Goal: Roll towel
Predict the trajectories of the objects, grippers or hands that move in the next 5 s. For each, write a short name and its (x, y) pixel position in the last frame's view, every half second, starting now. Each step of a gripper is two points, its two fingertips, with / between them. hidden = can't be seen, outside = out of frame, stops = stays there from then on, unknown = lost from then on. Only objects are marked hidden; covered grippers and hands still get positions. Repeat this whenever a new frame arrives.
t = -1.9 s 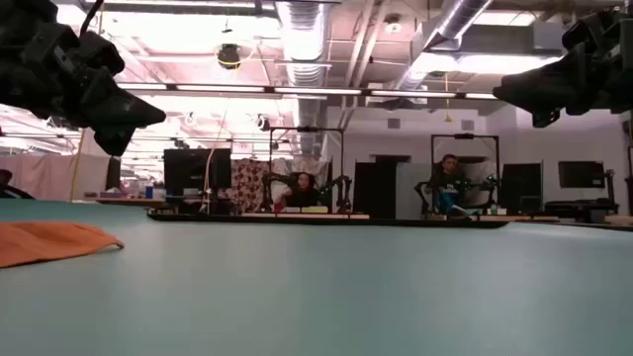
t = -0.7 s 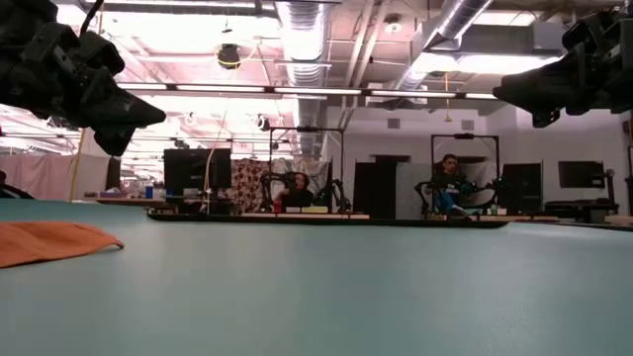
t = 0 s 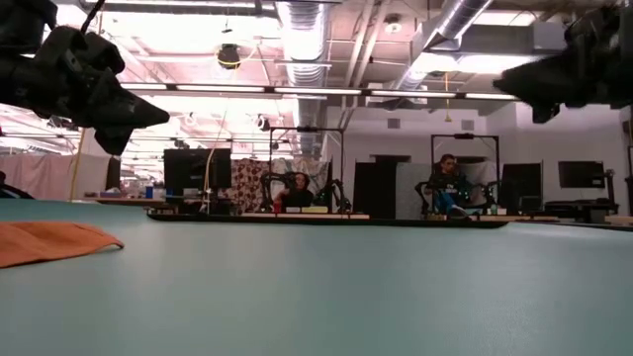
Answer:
left gripper: (169, 119)/(167, 115) (149, 33)/(139, 19) outside outside outside outside outside outside outside outside outside
right gripper: (501, 74)/(493, 84) (502, 44)/(494, 62) (522, 15)/(507, 38) outside outside (140, 63)/(162, 62) (3, 121)/(44, 136) outside outside outside outside

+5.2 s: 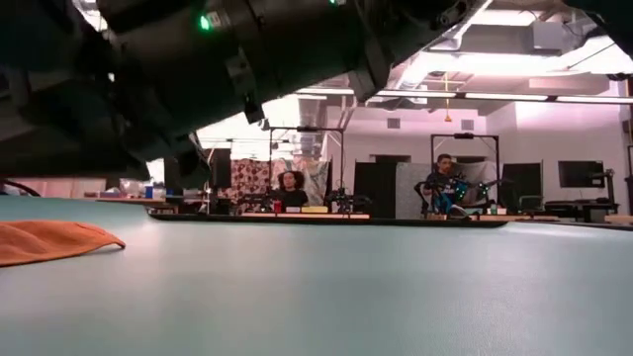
orange towel: (47, 242) (47, 242) (50, 241) (132, 210) (236, 183) (276, 187) (285, 186) (287, 185) (290, 184) (273, 163) (248, 121)
left gripper: outside outside outside outside outside (218, 140)/(246, 116) (309, 205)/(323, 173) (328, 236)/(337, 206) (331, 248)/(335, 226) (331, 246)/(334, 238) outside
right gripper: outside outside outside outside (325, 62)/(330, 59) (340, 69)/(345, 65) (344, 65)/(349, 62) (345, 65)/(350, 61) (347, 64)/(352, 61) (353, 58)/(358, 54) (368, 37)/(373, 33)

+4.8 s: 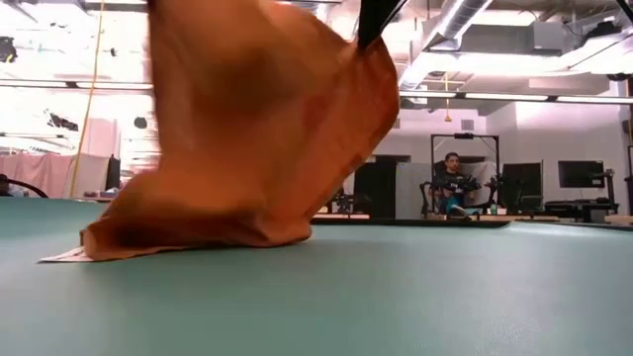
orange towel: (247, 133) (249, 103) (267, 109) (285, 133) (296, 176) (307, 218) (316, 251) (311, 250) (306, 248) stops
left gripper: outside outside outside (98, 35)/(106, 29) outside outside outside outside outside (66, 141)/(73, 137) (67, 140)/(74, 135)
right gripper: (360, 51)/(365, 47) (379, 15)/(385, 12) outside (409, 14)/(416, 10) outside outside outside outside outside (0, 158)/(7, 169) (0, 156)/(41, 200)

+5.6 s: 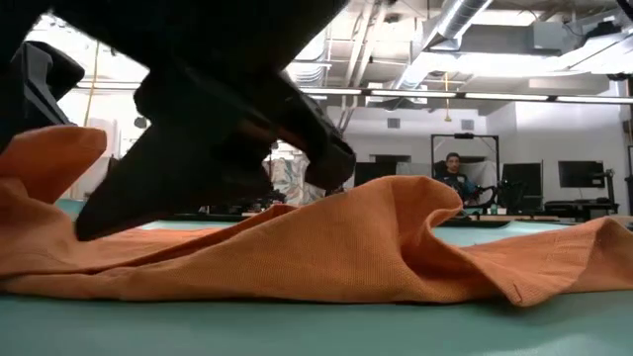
orange towel: (302, 246) (302, 246) (302, 246) (302, 246) (302, 246) (302, 246) (302, 247) (302, 247) (298, 261) (297, 272) (304, 267)
left gripper: (68, 138)/(76, 133) (67, 134)/(75, 129) (65, 130)/(73, 125) (73, 133)/(81, 128) (81, 137)/(88, 132) (86, 139)/(93, 134) (72, 153)/(80, 148) outside (25, 204)/(35, 200) (17, 205)/(27, 201) (10, 198)/(17, 194)
right gripper: (0, 153)/(81, 237) (0, 138)/(83, 225) (0, 124)/(84, 213) (11, 133)/(101, 200) (23, 143)/(119, 186) (20, 141)/(111, 175) (46, 178)/(84, 169) (144, 229)/(163, 226) (225, 289)/(247, 289) (288, 333)/(315, 336) (352, 307)/(384, 312)

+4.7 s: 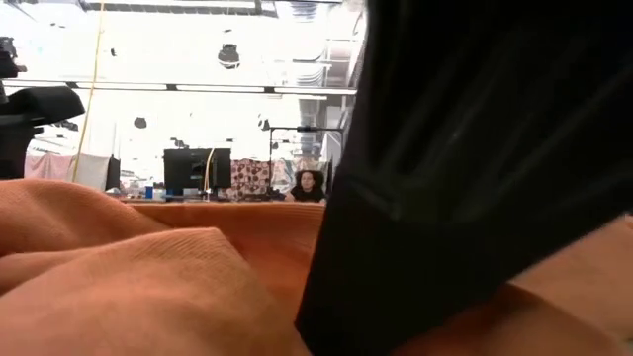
orange towel: (297, 275) (311, 259) (321, 220) (312, 159) (292, 126) (286, 114) (288, 110) (282, 117) (307, 153) (308, 174) (307, 186)
left gripper: (12, 206)/(22, 202) (6, 190)/(10, 186) (32, 143)/(35, 138) (106, 67)/(114, 61) (165, 20)/(172, 16) (178, 4)/(185, 1) (127, 17)/(133, 12) (53, 42)/(59, 37) (68, 63)/(74, 58) (106, 81)/(111, 76) (107, 111)/(113, 106)
right gripper: (309, 346)/(338, 351) (385, 265)/(419, 271) (413, 126)/(440, 129) (369, 10)/(377, 7) (362, 10)/(368, 7) (377, 18)/(383, 14) outside (456, 11)/(463, 8) (458, 22)/(465, 18) (449, 68)/(456, 64) (460, 105)/(467, 101)

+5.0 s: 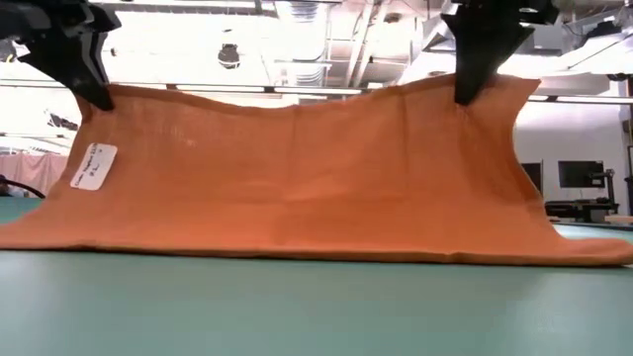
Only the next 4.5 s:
orange towel: (307, 186) (316, 196) (314, 207) (312, 218) (312, 227) (313, 236) (315, 243) stops
left gripper: (107, 111)/(113, 106) (128, 123)/(133, 119) (123, 149)/(128, 144) (119, 171)/(125, 166) (121, 173)/(127, 169) (126, 177)/(133, 170) (131, 178)/(139, 172) (117, 180)/(128, 173) (78, 217)/(91, 211) (56, 238)/(70, 234)
right gripper: (460, 105)/(467, 101) (460, 107)/(467, 103) (464, 151)/(471, 147) (464, 188)/(471, 184) (451, 191)/(457, 187) (448, 196)/(456, 192) (442, 200)/(455, 195) (437, 204)/(444, 200) (483, 223)/(491, 219) (523, 248)/(534, 246)

